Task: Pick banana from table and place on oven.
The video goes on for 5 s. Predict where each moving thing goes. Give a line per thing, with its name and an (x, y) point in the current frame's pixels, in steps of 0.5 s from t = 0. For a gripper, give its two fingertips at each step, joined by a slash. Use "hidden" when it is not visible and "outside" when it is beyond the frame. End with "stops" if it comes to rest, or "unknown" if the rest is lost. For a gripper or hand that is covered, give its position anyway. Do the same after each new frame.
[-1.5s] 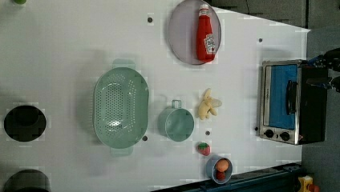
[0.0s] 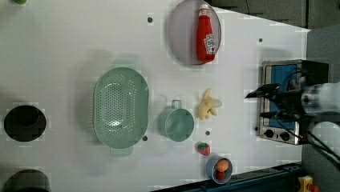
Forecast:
peeled plush banana: (208, 105) (208, 105) (208, 105) (206, 104) (215, 101) (254, 95) (324, 105) (334, 107) (325, 108) (334, 104) (328, 102)
black robot gripper: (245, 97)/(260, 115) (220, 95)/(235, 110) (204, 101)/(218, 114) (198, 106)/(207, 114) (209, 103)/(216, 110) (246, 96)/(255, 105) (318, 107)/(325, 115) (329, 107)/(335, 115) (320, 109)/(326, 115) (331, 106)/(335, 112) (335, 100)/(338, 112)

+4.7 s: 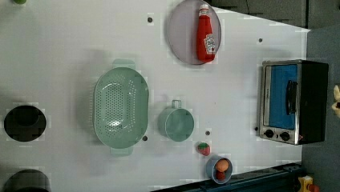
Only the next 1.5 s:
peeled plush banana: (338, 102) (322, 104) (315, 108) (315, 108)
black robot gripper: (336, 105)/(338, 111) (333, 100)/(338, 114) (329, 101)/(338, 116) outside

